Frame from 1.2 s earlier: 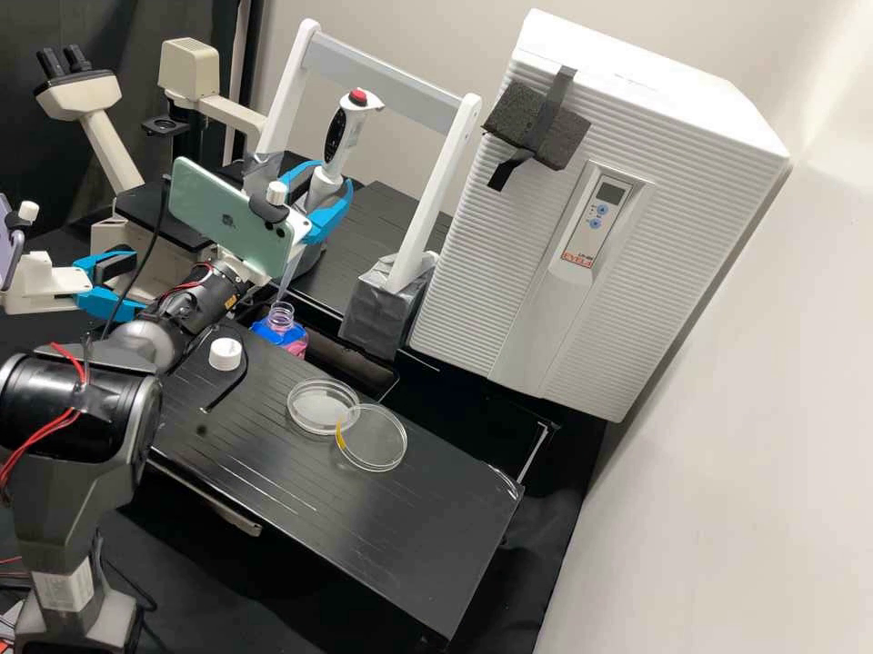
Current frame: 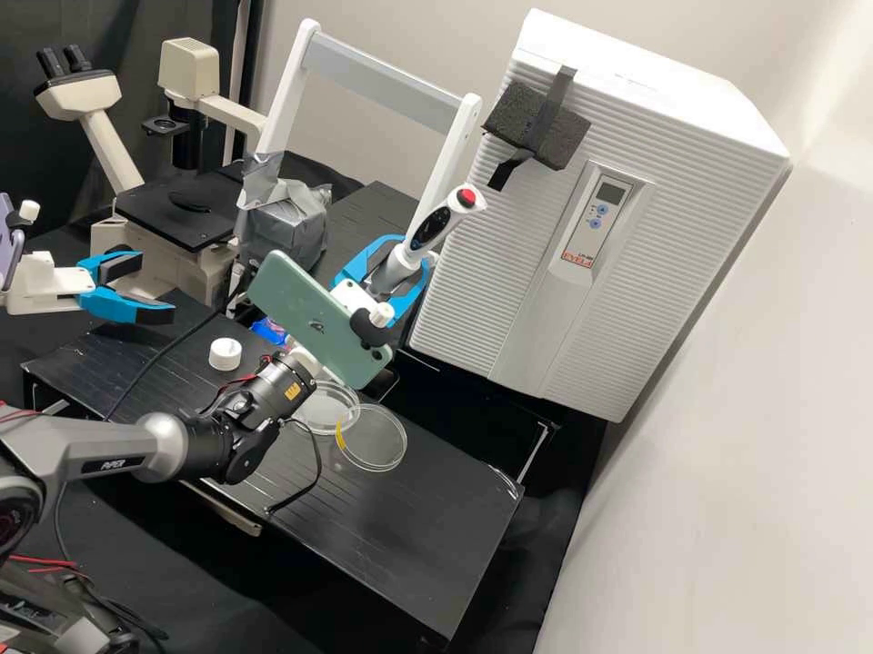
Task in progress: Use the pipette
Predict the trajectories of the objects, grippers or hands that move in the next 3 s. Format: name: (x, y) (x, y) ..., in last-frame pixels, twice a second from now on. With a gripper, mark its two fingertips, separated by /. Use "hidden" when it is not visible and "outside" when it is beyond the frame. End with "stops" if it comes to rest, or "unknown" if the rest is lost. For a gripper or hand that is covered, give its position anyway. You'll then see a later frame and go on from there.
white electronic pipette: (409, 256) (412, 271) (417, 279) (421, 285) (420, 283) (418, 282) (395, 252)
robot's left gripper: (155, 309)/(129, 261) (159, 310)/(137, 261) (163, 308)/(141, 259) (163, 307)/(141, 259) (165, 305)/(144, 257) (159, 289)/(138, 241) (144, 273)/(119, 229)
robot's right gripper: (423, 273)/(399, 249) (430, 281)/(407, 256) (438, 303)/(416, 279) (437, 298)/(414, 273) (437, 298)/(414, 273) (433, 295)/(410, 271) (404, 256)/(379, 234)

